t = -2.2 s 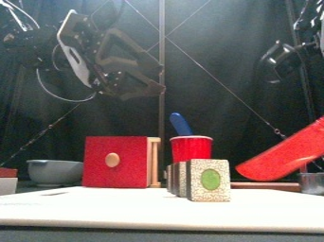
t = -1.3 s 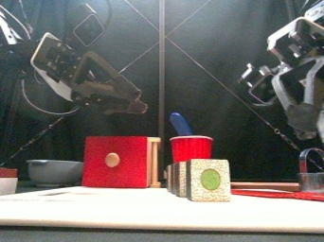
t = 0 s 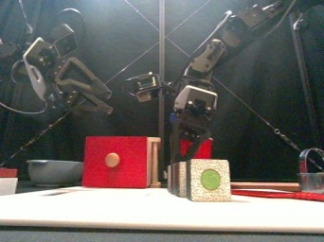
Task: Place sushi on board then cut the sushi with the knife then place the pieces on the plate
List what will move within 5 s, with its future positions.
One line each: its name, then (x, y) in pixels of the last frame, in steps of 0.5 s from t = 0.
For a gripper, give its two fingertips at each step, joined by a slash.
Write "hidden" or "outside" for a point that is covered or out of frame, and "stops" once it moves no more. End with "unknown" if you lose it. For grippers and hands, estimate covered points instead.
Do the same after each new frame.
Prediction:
sushi piece with red centre: (182, 178) hidden (253, 158) (238, 176) (240, 180) stops
sushi piece with red centre: (186, 179) (186, 179) (186, 179) (186, 179) (186, 179) (186, 179) (186, 179) (186, 179) (197, 169) (223, 157) (266, 157)
robot's left gripper: (101, 106)/(98, 89) (100, 107)/(98, 90) (100, 107)/(98, 90) (100, 105)/(96, 88) (100, 105)/(95, 88) (106, 99)/(103, 80) (103, 105)/(102, 87) (101, 108)/(101, 91) (99, 111)/(99, 93) (104, 107)/(105, 88) (108, 101)/(107, 82)
robot's right gripper: (180, 162)/(178, 165) (217, 134)/(215, 140) (245, 155)/(254, 157) (229, 166)/(244, 169) (231, 151)/(247, 154) (233, 138)/(229, 142) (195, 139)/(189, 146) (192, 151)/(186, 156) (190, 165)/(187, 167) (250, 142)/(250, 148) (269, 156)/(281, 159)

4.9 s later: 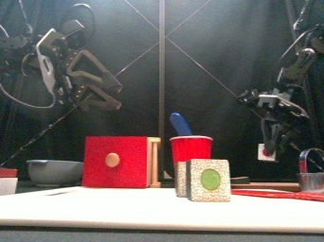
sushi piece with red centre: (267, 153) (263, 173) (256, 178) stops
sushi piece with green centre: (194, 179) (194, 179) (194, 179) (194, 179) (194, 179) (194, 179) (194, 179) hidden hidden (284, 162) (281, 178)
robot's left gripper: (109, 101)/(107, 82) (105, 103)/(101, 87) (104, 104)/(101, 87) (106, 103)/(103, 88) (107, 107)/(107, 92) (105, 110)/(106, 95) (105, 111)/(106, 96) (102, 114)/(104, 99) (101, 115)/(102, 100) (106, 110)/(107, 95) (104, 112)/(104, 98)
robot's right gripper: (269, 151)/(280, 154) (257, 167)/(270, 170) (249, 167)/(268, 170) (241, 124)/(247, 133) (206, 130)/(202, 139) (189, 133)/(186, 145) (193, 148)/(189, 158) (197, 161)/(197, 166) (260, 139)/(265, 146) (277, 156)/(287, 159) (260, 164)/(279, 169)

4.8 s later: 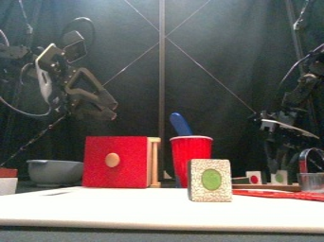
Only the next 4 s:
sushi piece with green centre: (210, 180) (210, 180) (210, 180) (210, 180) (215, 175) (253, 148) (302, 153) hidden hidden
robot's left gripper: (104, 112)/(104, 98) (105, 111)/(105, 96) (110, 111)/(112, 96) (110, 116)/(112, 102) (106, 121)/(108, 108) (103, 124)/(105, 111) (104, 124)/(104, 111) (103, 116)/(103, 101) (105, 110)/(106, 95)
robot's right gripper: (268, 167)/(286, 172) (255, 143)/(271, 150) (231, 95)/(228, 117) (215, 129)/(206, 144) (214, 154)/(210, 159) (266, 138)/(269, 142) (302, 153)/(314, 156) (291, 163)/(311, 168) (251, 127)/(264, 137)

